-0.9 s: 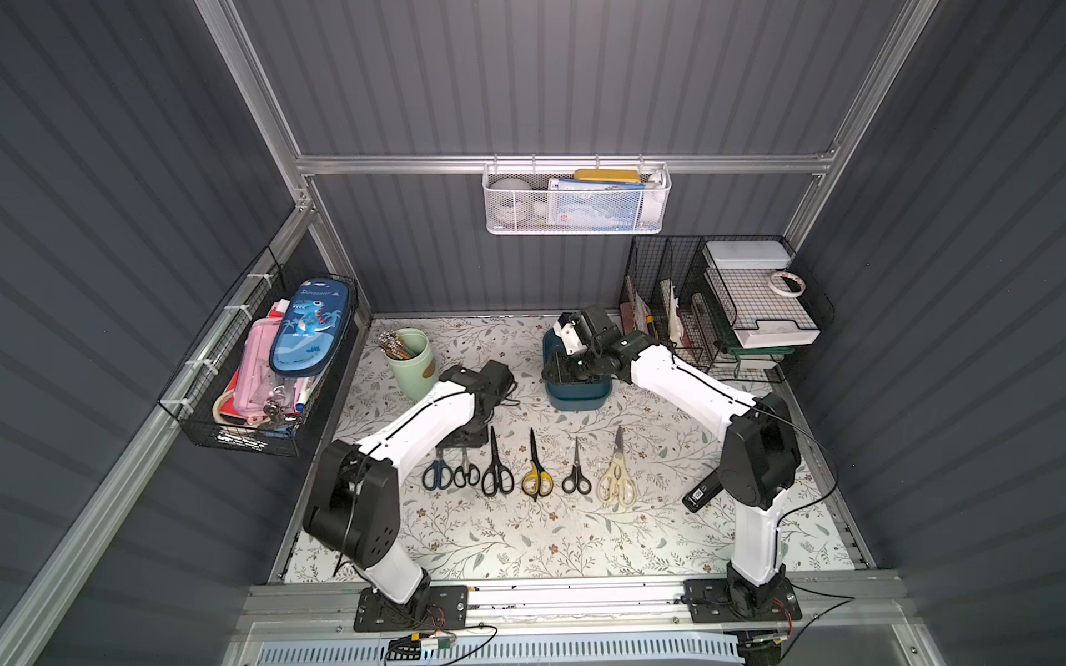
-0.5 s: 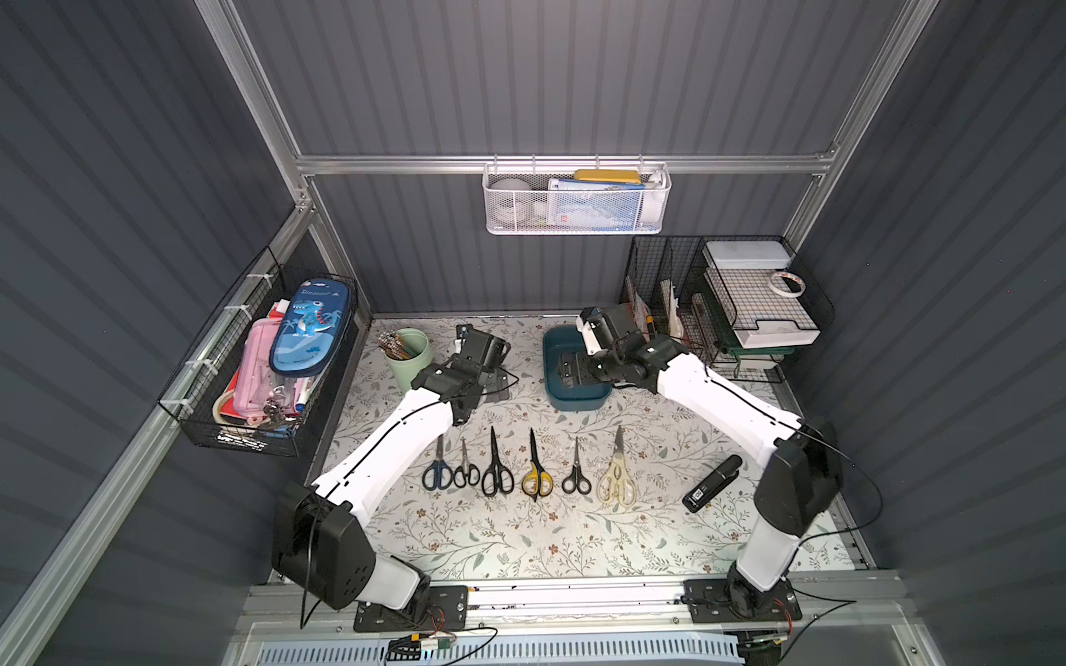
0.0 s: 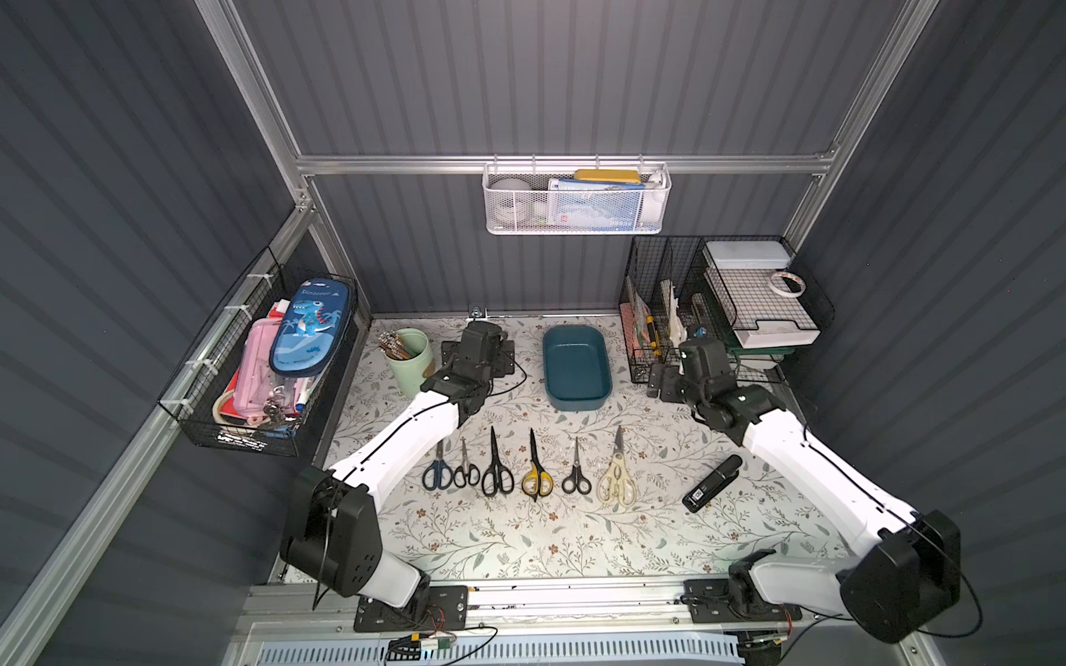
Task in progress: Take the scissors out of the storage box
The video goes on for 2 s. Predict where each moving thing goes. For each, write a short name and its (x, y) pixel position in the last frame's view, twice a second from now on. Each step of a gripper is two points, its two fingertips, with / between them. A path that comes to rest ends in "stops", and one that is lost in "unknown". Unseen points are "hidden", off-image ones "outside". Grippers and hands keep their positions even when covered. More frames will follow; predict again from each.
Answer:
robot's left gripper: (455, 345)/(498, 345) (433, 361)/(475, 363) (426, 372)/(467, 376) stops
robot's right gripper: (650, 372)/(692, 379) (681, 391)/(723, 399) (697, 396)/(735, 407) (683, 395)/(721, 402) (683, 394)/(719, 401)

